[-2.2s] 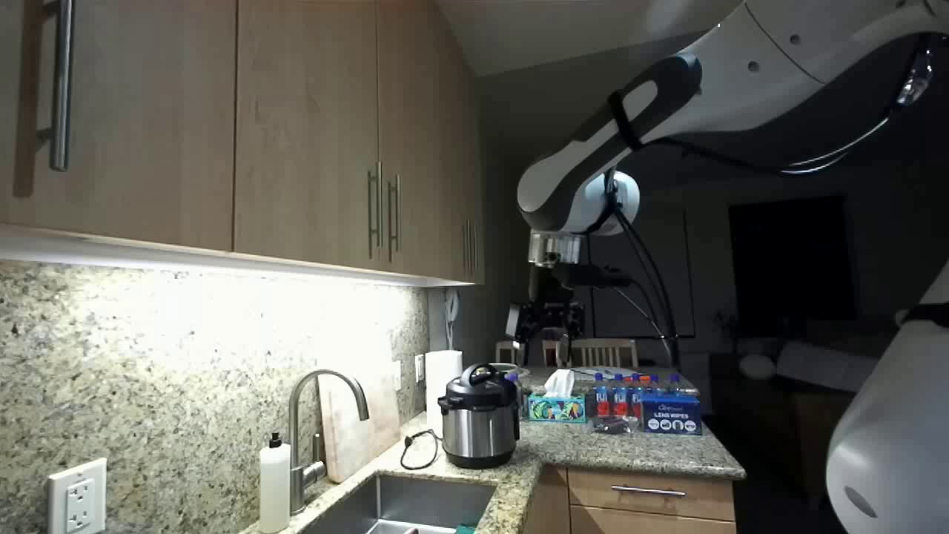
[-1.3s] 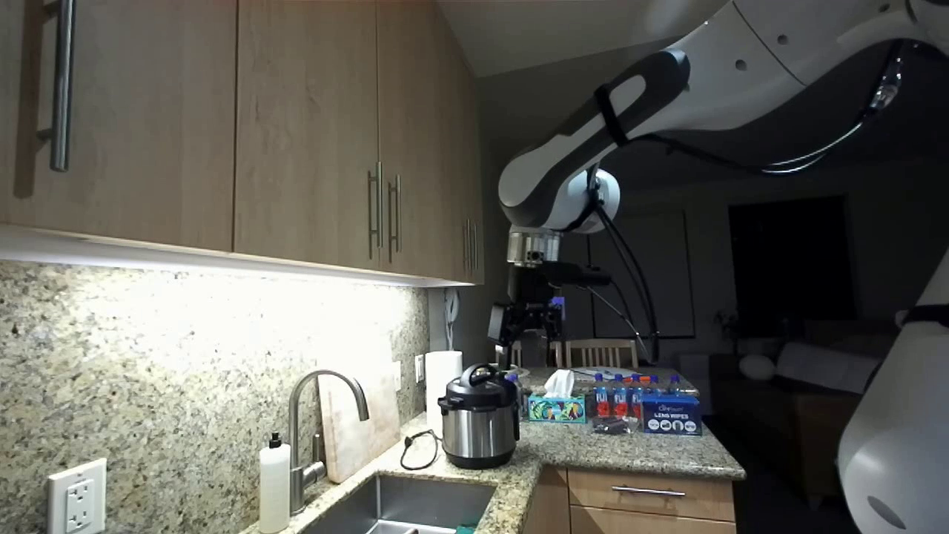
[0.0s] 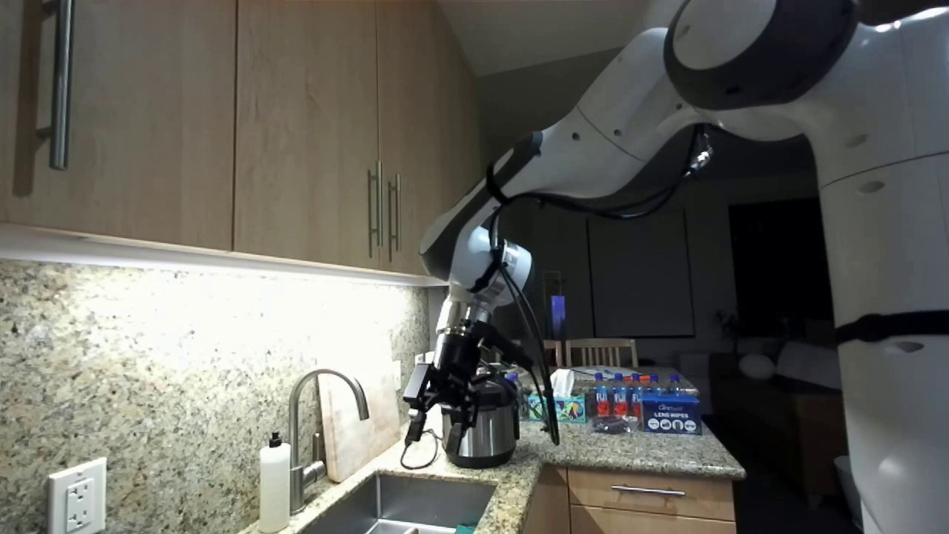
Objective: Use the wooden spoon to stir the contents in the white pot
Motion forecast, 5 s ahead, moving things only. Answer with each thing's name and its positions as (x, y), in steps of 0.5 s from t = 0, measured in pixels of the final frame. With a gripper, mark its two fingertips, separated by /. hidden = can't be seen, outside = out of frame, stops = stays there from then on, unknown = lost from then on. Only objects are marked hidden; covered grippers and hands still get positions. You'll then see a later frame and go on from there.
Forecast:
gripper: (453, 454)/(417, 443) (443, 479)/(402, 468) (443, 500)/(401, 496) (437, 512)/(397, 515) (435, 520)/(399, 530) outside (424, 532)/outside outside outside outside (416, 525)/(410, 530)

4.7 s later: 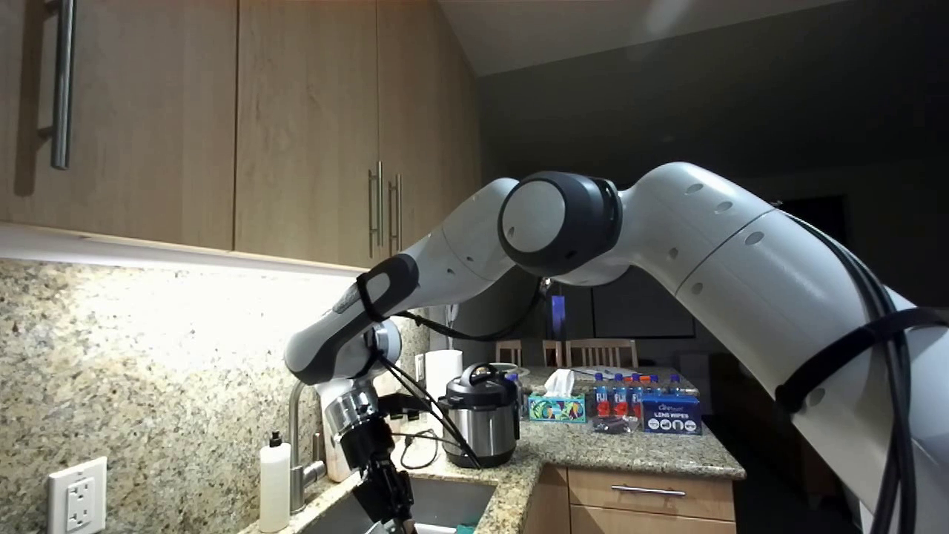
wooden spoon: (403, 530) (387, 527) (381, 528) (379, 528) (387, 528) (407, 524) (407, 519) (402, 517) (395, 517) (387, 524) (387, 530)
gripper: outside (416, 517)/(410, 523) (408, 521)/(401, 528) (400, 528)/outside (406, 526)/outside (439, 509)/(435, 516) (447, 492)/(442, 499) (444, 482)/(441, 494) (432, 484)/(429, 496) (415, 499)/(412, 511) (406, 527)/outside

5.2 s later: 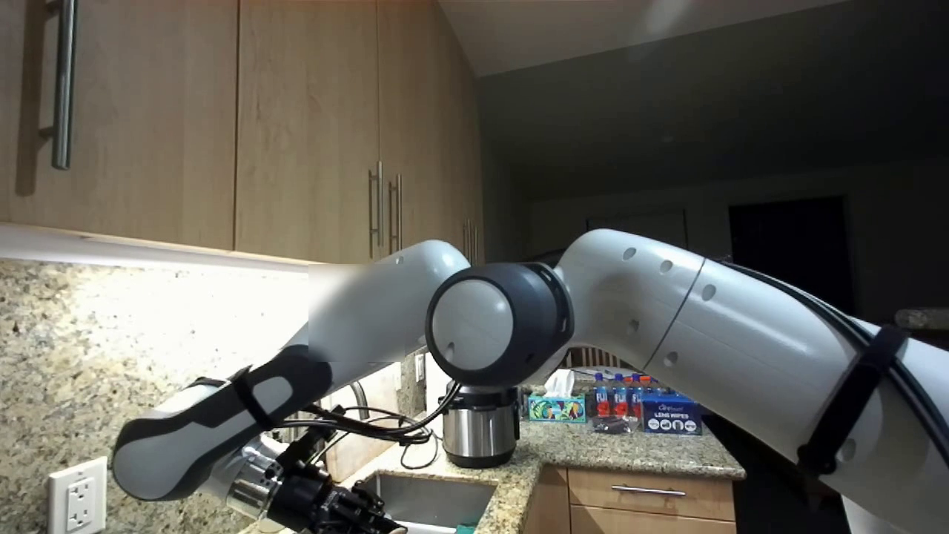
wooden spoon: (389, 533) (385, 528) (382, 522) (387, 512) (381, 516) (373, 520) (364, 523) (358, 526) (375, 531) (385, 530) (378, 524)
gripper: outside outside (410, 496)/(409, 507) (431, 462)/(431, 472) (421, 461)/(423, 470) (402, 477)/(404, 486) (393, 484)/(395, 494) (374, 503)/(373, 512) (396, 529)/outside (401, 527)/outside (404, 498)/(402, 510)

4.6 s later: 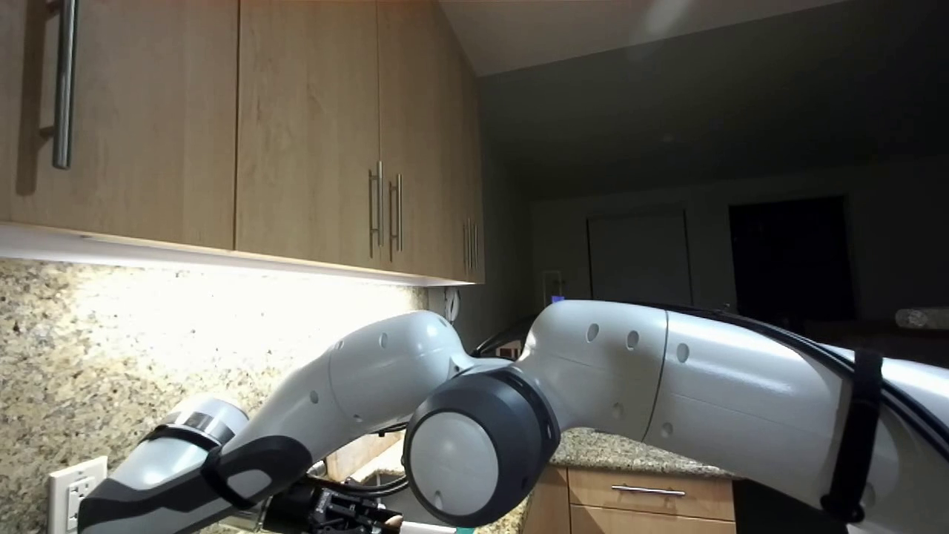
wooden spoon: (385, 530) (376, 523) (365, 519) (355, 515) (346, 511) (361, 509) (371, 515) (371, 525) hidden (374, 519) (385, 515)
gripper: (401, 520)/(400, 533) (405, 495)/(403, 507) (397, 494)/(394, 507) (371, 496)/(369, 510) (380, 463)/(379, 475) (404, 440)/(403, 451) (412, 456)/(413, 466) (400, 482)/(401, 493) (379, 517)/(381, 530) (392, 491)/(395, 503) (433, 448)/(436, 457)

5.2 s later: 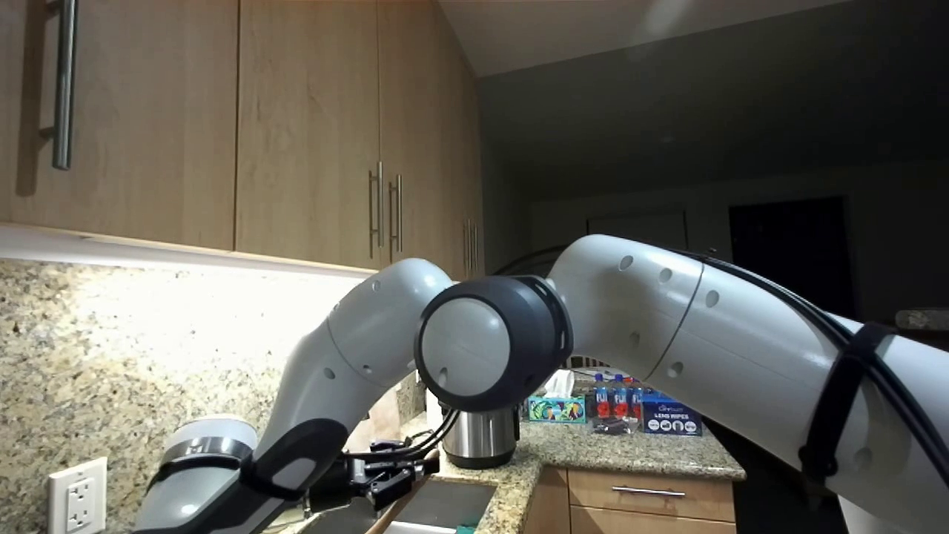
wooden spoon: (391, 513) (379, 520) (367, 526) (357, 528) (360, 528) (370, 527) (400, 519) (407, 523) (386, 527) (377, 526) (387, 517)
gripper: (436, 452)/(439, 462) (418, 480)/(422, 490) (388, 503)/(391, 514) (371, 521)/(373, 532) (373, 521)/(374, 530) (384, 520)/(386, 528) (427, 496)/(429, 504) (432, 505)/(435, 514) (407, 516)/(409, 527) (368, 521)/(371, 533) (411, 483)/(414, 494)

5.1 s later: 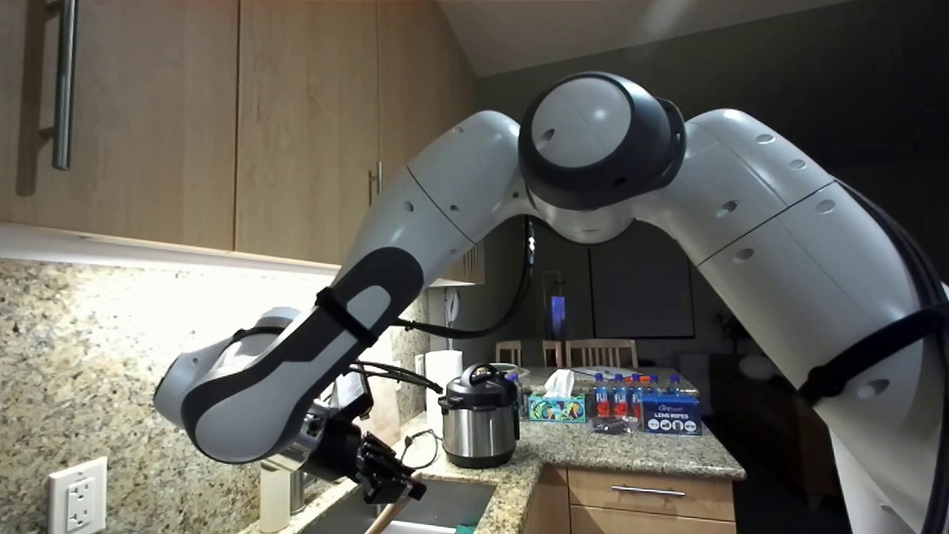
wooden spoon: (389, 516) (406, 519) (399, 524) (374, 524) (378, 523) (381, 521) (375, 520) (362, 520) (350, 519) (335, 511) (319, 501)
gripper: (418, 480)/(422, 490) (432, 481)/(436, 490) (420, 495)/(424, 502) (394, 500)/(396, 506) (402, 500)/(402, 506) (416, 489)/(416, 495) (411, 491)/(411, 498) (398, 507)/(399, 515) (379, 490)/(380, 499) (386, 460)/(387, 469) (360, 438)/(362, 446)

